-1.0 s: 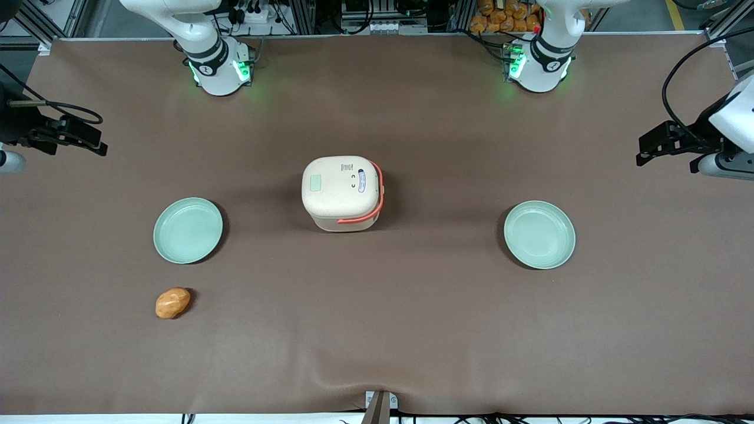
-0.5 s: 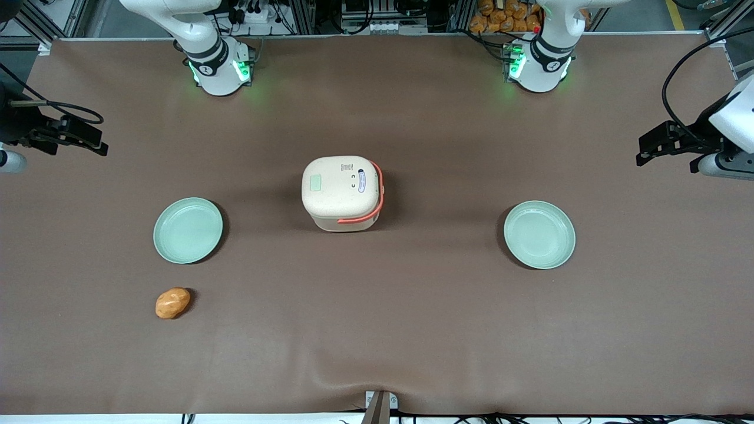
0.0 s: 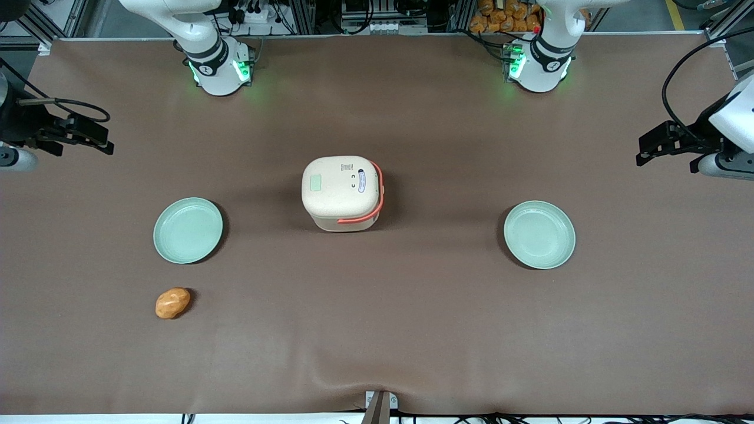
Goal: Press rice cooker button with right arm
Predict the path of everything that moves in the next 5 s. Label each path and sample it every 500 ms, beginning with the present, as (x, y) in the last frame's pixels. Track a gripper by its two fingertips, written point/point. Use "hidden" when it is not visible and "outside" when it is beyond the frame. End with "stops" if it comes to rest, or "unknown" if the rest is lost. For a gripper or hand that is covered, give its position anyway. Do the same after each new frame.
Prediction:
gripper: (64, 152)/(111, 150) (96, 153)/(143, 147) (178, 163)/(208, 156) (257, 164)/(257, 164) (287, 166)/(288, 166) (304, 174)/(305, 174) (310, 175)/(310, 175) (314, 176)/(315, 176) (316, 178)/(316, 178) (316, 179)/(316, 179) (290, 182)/(307, 177)

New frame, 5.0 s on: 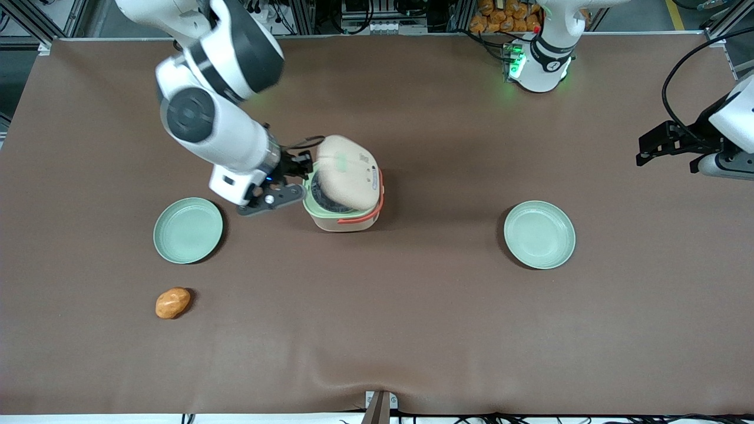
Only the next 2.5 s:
gripper: (287, 182)/(306, 176) (231, 182)/(272, 171) (134, 187)/(178, 184) (75, 162)/(120, 166) (58, 159)/(105, 162) (50, 150)/(97, 153)

